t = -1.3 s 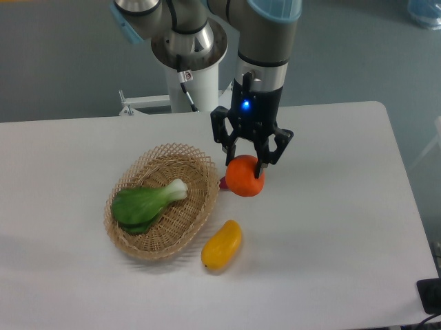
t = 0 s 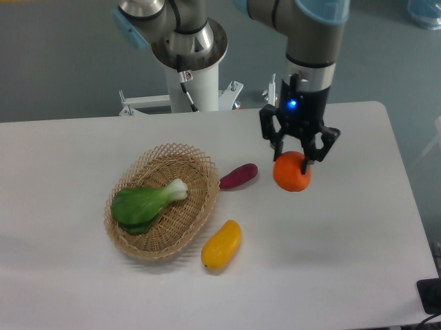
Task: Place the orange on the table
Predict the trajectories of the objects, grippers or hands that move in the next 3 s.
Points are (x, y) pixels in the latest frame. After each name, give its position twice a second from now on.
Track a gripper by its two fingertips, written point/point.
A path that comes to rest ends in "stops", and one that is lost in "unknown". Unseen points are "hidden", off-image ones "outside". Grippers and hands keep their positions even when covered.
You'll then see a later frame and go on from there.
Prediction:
orange: (292, 171) (310, 186) (307, 205) (297, 214) (289, 216) (281, 213) (271, 208)
gripper: (298, 171)/(275, 161) (322, 179)/(301, 167) (316, 208)/(295, 200) (307, 213)/(287, 205) (294, 215)/(275, 205) (299, 217)/(270, 202) (314, 216)/(279, 200)

